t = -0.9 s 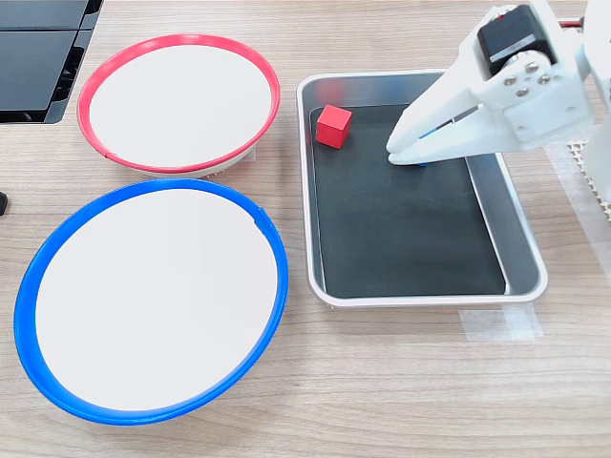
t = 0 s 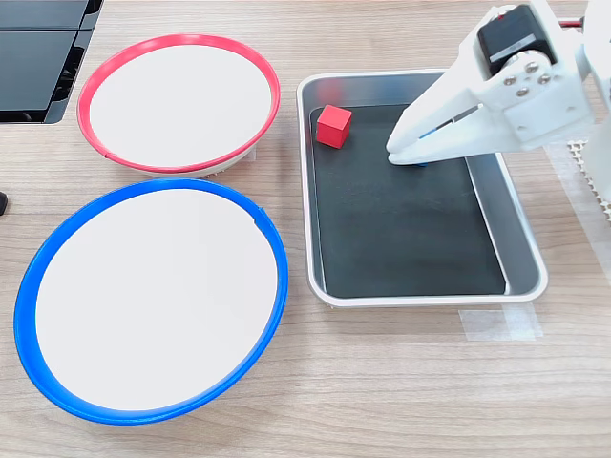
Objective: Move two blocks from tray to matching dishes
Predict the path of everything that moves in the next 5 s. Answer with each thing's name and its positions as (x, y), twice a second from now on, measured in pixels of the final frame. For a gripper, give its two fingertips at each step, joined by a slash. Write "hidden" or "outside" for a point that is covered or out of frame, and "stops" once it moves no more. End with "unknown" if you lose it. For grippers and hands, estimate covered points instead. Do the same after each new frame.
blue cube: (417, 144) (417, 144) (417, 144) (419, 144) (364, 181) (273, 243) (182, 305) (164, 318) stops
red cube: (333, 126) (333, 126) (333, 126) (333, 126) (333, 126) (333, 126) (333, 126) (333, 126) (334, 125) (407, 124) (183, 69)
white robot gripper: (388, 149)/(390, 159) (400, 84)/(435, 99) (401, 127)/(456, 135) (398, 139)/(443, 142) (378, 138)/(413, 138) (346, 127)/(372, 126) (315, 117)/(330, 114) (320, 134)/(333, 117) (325, 131)/(338, 116) (383, 141)/(396, 120) (158, 55)/(201, 56)

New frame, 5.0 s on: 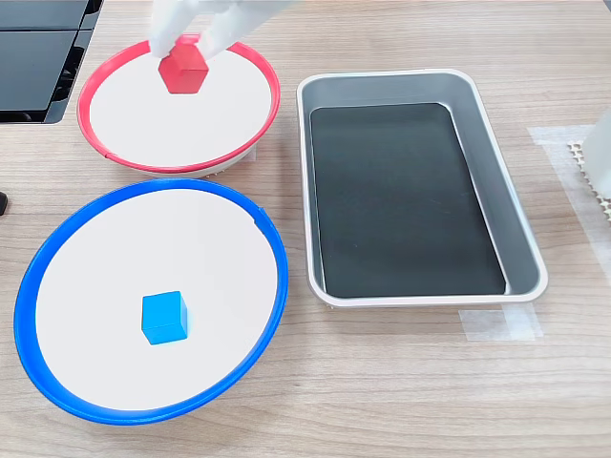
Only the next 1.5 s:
red cube: (183, 69) (190, 100) (192, 107) (192, 107)
white robot gripper: (158, 55)/(201, 56) (153, 36)/(168, 44) (317, 97)/(319, 109) (380, 128)/(382, 140)

